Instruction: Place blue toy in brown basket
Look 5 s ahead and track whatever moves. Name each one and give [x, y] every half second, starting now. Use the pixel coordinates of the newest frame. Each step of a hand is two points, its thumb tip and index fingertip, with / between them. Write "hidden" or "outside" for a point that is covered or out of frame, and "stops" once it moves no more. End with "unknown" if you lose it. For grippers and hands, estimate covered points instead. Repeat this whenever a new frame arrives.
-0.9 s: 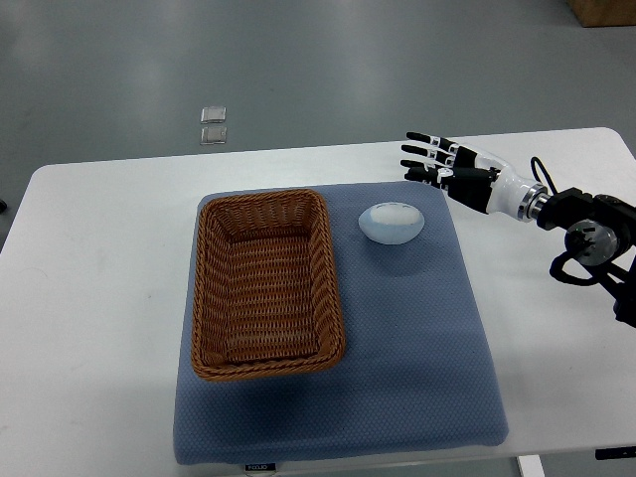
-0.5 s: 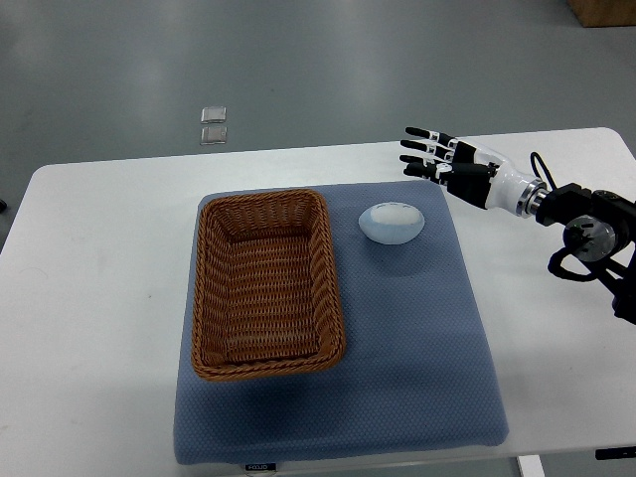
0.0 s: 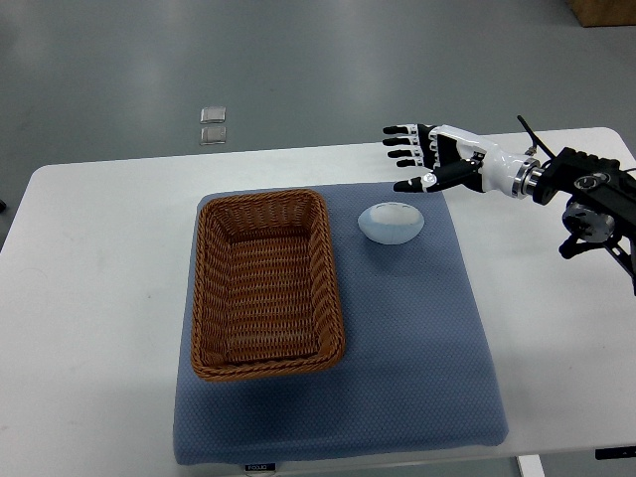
light blue plush toy: [392, 223] [392, 223] [392, 222] [390, 222] [370, 211] [330, 221] [283, 249] [246, 277] [249, 308] [252, 325] [251, 326]
white and black robot hand: [395, 187]/[384, 130] [397, 226]/[369, 170] [397, 240]/[367, 192] [392, 232]/[374, 199] [373, 216]/[361, 187] [335, 226]/[320, 196] [288, 254]/[271, 225] [255, 271]/[235, 237] [272, 242]/[254, 187] [312, 200]/[306, 147] [361, 184]/[365, 158]

